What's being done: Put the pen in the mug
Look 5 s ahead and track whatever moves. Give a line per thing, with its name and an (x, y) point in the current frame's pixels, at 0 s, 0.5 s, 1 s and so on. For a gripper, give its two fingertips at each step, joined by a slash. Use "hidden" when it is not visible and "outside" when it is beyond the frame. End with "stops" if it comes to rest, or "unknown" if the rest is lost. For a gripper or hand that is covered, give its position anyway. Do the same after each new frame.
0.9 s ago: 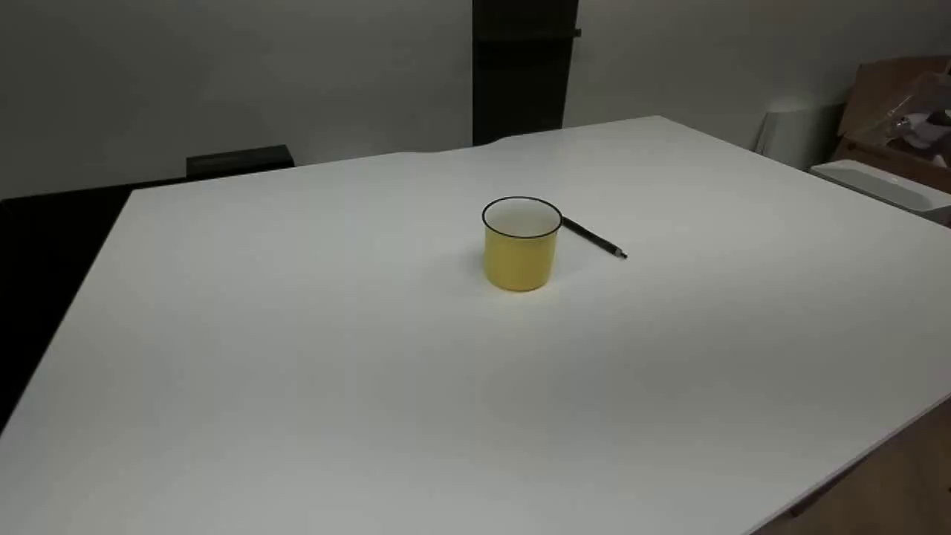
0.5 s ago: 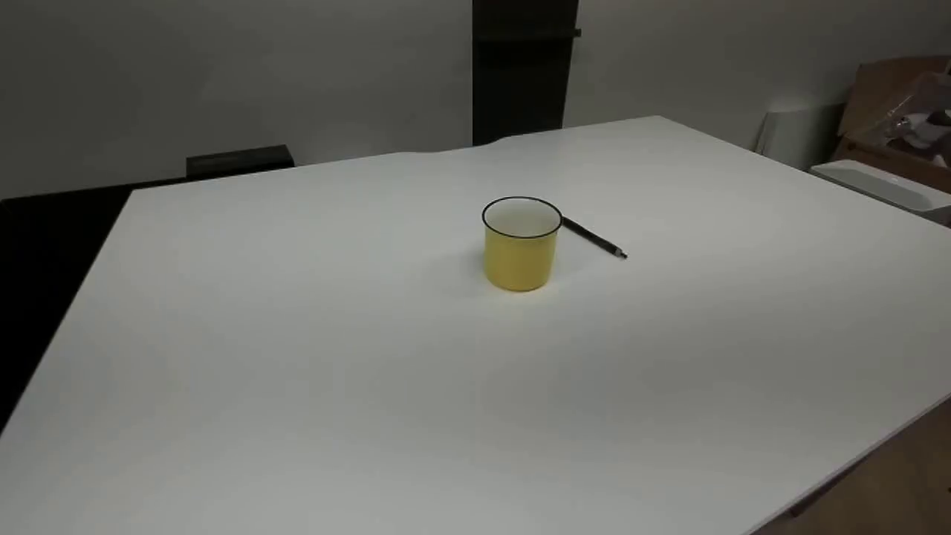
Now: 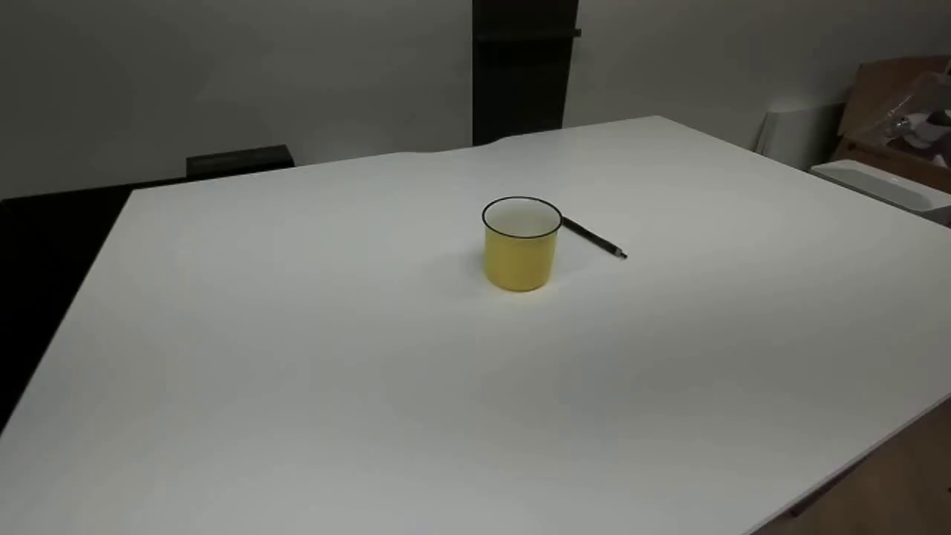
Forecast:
gripper: outside outside outside outside outside/(729, 3) (717, 44)/(671, 61) (724, 69)/(680, 96) (674, 142)/(633, 165) (627, 177)/(590, 196) (625, 182)/(588, 202) (616, 197)/(581, 218)

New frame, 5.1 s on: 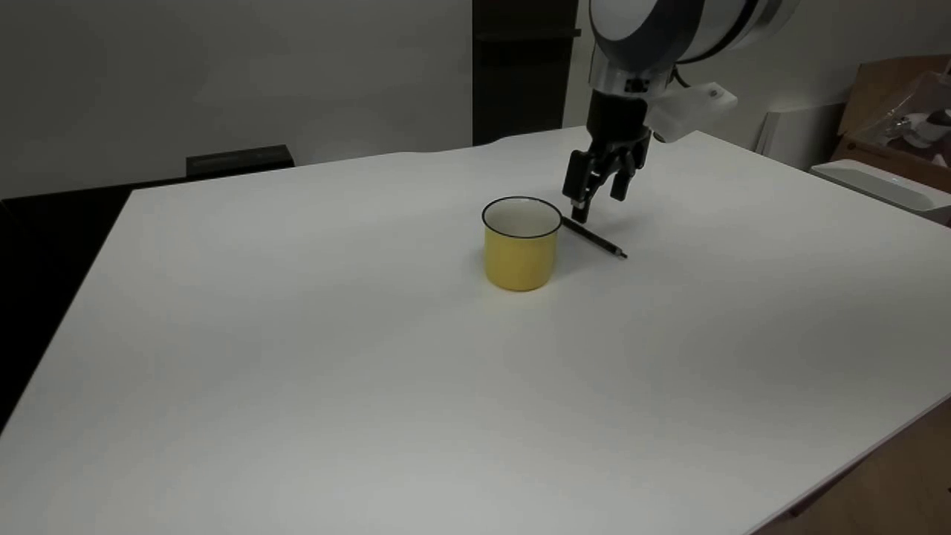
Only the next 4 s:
black pen: (591, 236) (592, 236) (593, 233) (595, 228) (606, 174) (615, 117) (592, 153) (569, 177) (564, 187)
gripper: (615, 199)/(580, 220) (600, 216)/(574, 232) (584, 225)/(576, 230) (581, 226)/(576, 229) (589, 170)/(584, 174) (594, 124)/(587, 128) (572, 164)/(566, 166) (553, 189)/(546, 191) (549, 201)/(542, 203)

